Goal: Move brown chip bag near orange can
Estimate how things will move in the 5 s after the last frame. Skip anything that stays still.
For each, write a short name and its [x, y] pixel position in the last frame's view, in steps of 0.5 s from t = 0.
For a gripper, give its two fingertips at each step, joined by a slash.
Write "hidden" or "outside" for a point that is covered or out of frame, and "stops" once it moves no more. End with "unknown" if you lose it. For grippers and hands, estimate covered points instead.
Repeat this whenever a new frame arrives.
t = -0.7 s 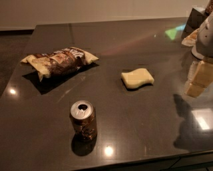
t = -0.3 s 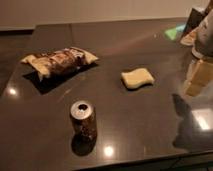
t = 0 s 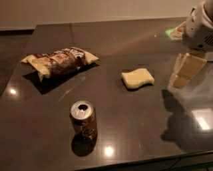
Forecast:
robot gripper with yellow fingers: [173, 89]/[170, 36] [145, 77]/[145, 27] [120, 72]/[123, 25] [102, 73]/[104, 30] [89, 78]/[92, 39] [82, 80]/[84, 43] [75, 82]/[76, 46] [70, 83]/[69, 48] [67, 76]/[66, 54] [66, 69]/[65, 60] [73, 67]/[72, 61]

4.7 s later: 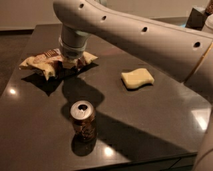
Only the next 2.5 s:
brown chip bag: [59, 63] [65, 65] [71, 66] [77, 70] [79, 79] [79, 85]
robot gripper with yellow fingers: [67, 68]/[66, 61] [77, 67]/[75, 60] [86, 66]/[84, 60] [95, 69]/[93, 62] [101, 79]/[99, 72] [104, 86]/[102, 79]

